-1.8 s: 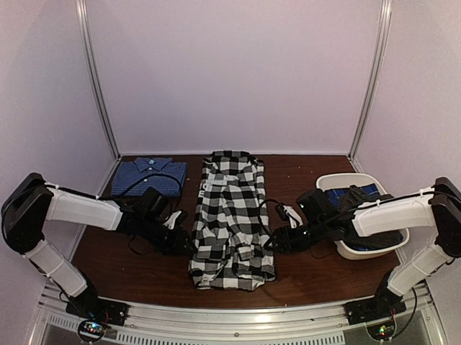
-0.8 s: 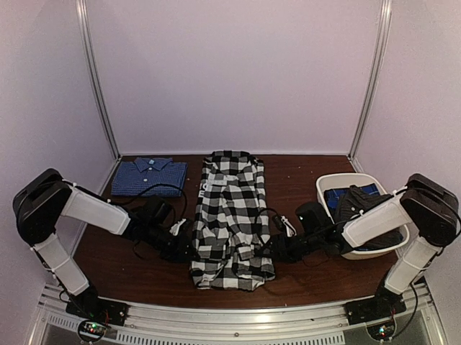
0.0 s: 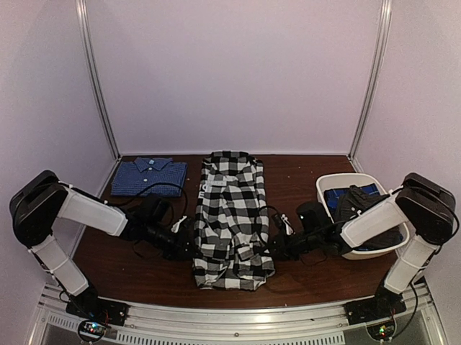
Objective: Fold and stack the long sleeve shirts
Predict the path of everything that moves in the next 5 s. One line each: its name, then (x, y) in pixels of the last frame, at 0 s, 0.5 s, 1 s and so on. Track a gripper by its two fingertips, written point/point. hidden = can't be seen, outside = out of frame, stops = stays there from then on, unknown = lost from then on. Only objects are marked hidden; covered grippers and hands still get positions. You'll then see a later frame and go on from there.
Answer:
black and white checked shirt: (232, 222) (232, 205) (232, 194) (233, 187) (233, 187) (233, 187) (233, 187) (233, 187) (233, 187) (233, 187) (231, 193)
robot's left gripper: (202, 256)/(202, 256) (201, 235)/(201, 234) (208, 194)/(208, 194) (208, 199)/(211, 191) (201, 193)/(209, 181) (197, 186)/(206, 174) (196, 183)/(206, 172) (177, 177)/(189, 168) (179, 213)/(189, 209) (193, 218)/(201, 215) (202, 219)/(203, 219)
robot's right gripper: (260, 253)/(260, 253) (260, 226)/(261, 226) (256, 188)/(256, 188) (256, 185)/(262, 195) (260, 184)/(270, 196) (261, 182)/(276, 190) (255, 195)/(271, 191) (264, 209)/(276, 206) (265, 214)/(274, 212) (266, 215)/(273, 214) (269, 217)/(269, 217)

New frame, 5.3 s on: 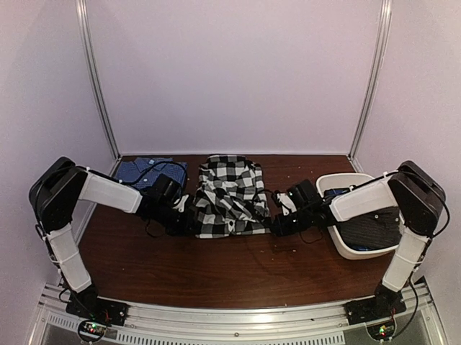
black and white checked shirt: (230, 198) (230, 213) stops
robot's left gripper: (200, 233)/(200, 233) (186, 246)/(193, 245) (186, 220)/(192, 219) (197, 218)/(202, 217) (217, 190)/(222, 190) (196, 183)/(204, 181) (187, 201)/(196, 200) (186, 203)/(195, 201) (186, 203)/(194, 202) (193, 205)/(201, 204) (213, 208)/(224, 207)
robot's right gripper: (271, 230)/(271, 230) (271, 242)/(282, 240) (257, 208)/(264, 207) (246, 203)/(251, 203) (254, 192)/(264, 191) (262, 225)/(276, 217) (246, 225)/(260, 217) (246, 233)/(253, 229) (244, 200)/(244, 200) (244, 192)/(256, 190) (246, 187)/(259, 186)

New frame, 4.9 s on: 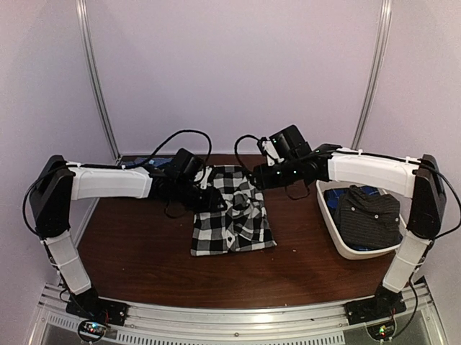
robot's left gripper: (216, 208)/(226, 207) (198, 211)/(209, 208) (192, 205)/(202, 202) (189, 202)/(199, 199) (197, 205)/(205, 202) (212, 208)/(218, 206) (208, 202)/(213, 200) (208, 202)/(214, 200) (209, 201)/(214, 199) stops
robot's right gripper: (250, 182)/(264, 180) (227, 216)/(239, 216) (220, 214)/(232, 216) (216, 204)/(227, 208) (218, 195)/(229, 201) (223, 188)/(234, 194) (248, 189)/(262, 190) (263, 230)/(274, 229) (256, 235)/(264, 236) (256, 234)/(262, 235) (238, 203)/(238, 203)

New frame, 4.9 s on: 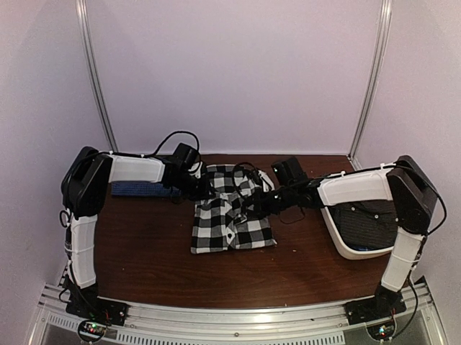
robot's left gripper: (210, 198)/(215, 196) (209, 191)/(215, 189) (215, 198)/(221, 196) (214, 209)/(220, 208) (214, 208)/(219, 206) (213, 208)/(218, 206) (211, 207)/(217, 206) (212, 208)/(217, 207) (222, 211)/(227, 210) (223, 205)/(228, 204) (226, 199)/(231, 197)
robot's right gripper: (242, 209)/(243, 209) (233, 199)/(238, 201) (236, 187)/(246, 189) (235, 218)/(237, 218) (236, 230)/(237, 230) (223, 221)/(229, 221) (220, 205)/(227, 206) (218, 199)/(226, 201) (231, 187)/(242, 191) (243, 197)/(250, 199) (252, 202)/(257, 204)

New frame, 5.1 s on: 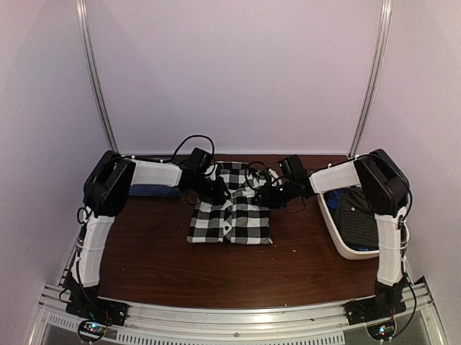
black and white checked shirt: (231, 204) (231, 205) (231, 205) (231, 205) (231, 205) (231, 205) (231, 205) (231, 209) (231, 216) (233, 207) (238, 205)
robot's left gripper: (226, 199)/(231, 197) (225, 199)/(230, 197) (221, 183)/(229, 181) (200, 219)/(207, 217) (188, 237)/(195, 236) (183, 249)/(191, 247) (189, 247)/(195, 246) (194, 248)/(194, 248) (186, 254)/(186, 254) (196, 193)/(196, 193) (210, 190)/(210, 190)
robot's right gripper: (252, 201)/(258, 203) (254, 221)/(260, 222) (261, 217)/(268, 218) (258, 235)/(265, 235) (269, 242)/(276, 242) (265, 245)/(273, 245) (265, 245)/(271, 244) (265, 242)/(265, 242) (274, 243)/(274, 243) (267, 193)/(267, 193) (265, 192)/(265, 192)

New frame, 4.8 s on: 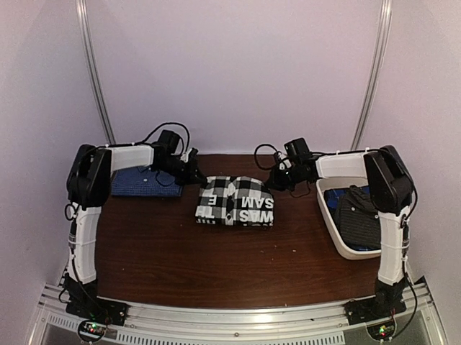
black and white checked shirt: (235, 201) (242, 211) (243, 204) (237, 199) (238, 200) (239, 201) (243, 210) stops
robot's left gripper: (207, 181)/(207, 181) (206, 198)/(207, 198) (208, 185)/(208, 184) (199, 190)/(200, 190) (196, 193)/(197, 193) (206, 189)/(206, 189) (211, 203)/(212, 203) (195, 195)/(201, 194) (213, 205)/(218, 204) (213, 226)/(217, 225) (211, 218)/(215, 216)
robot's right gripper: (265, 185)/(265, 185) (265, 191)/(265, 191) (270, 177)/(270, 177) (261, 171)/(263, 172) (257, 168)/(268, 168) (244, 192)/(255, 190) (251, 211)/(264, 208) (245, 194)/(258, 193) (235, 199)/(249, 197) (237, 192)/(253, 190) (258, 214)/(271, 212)

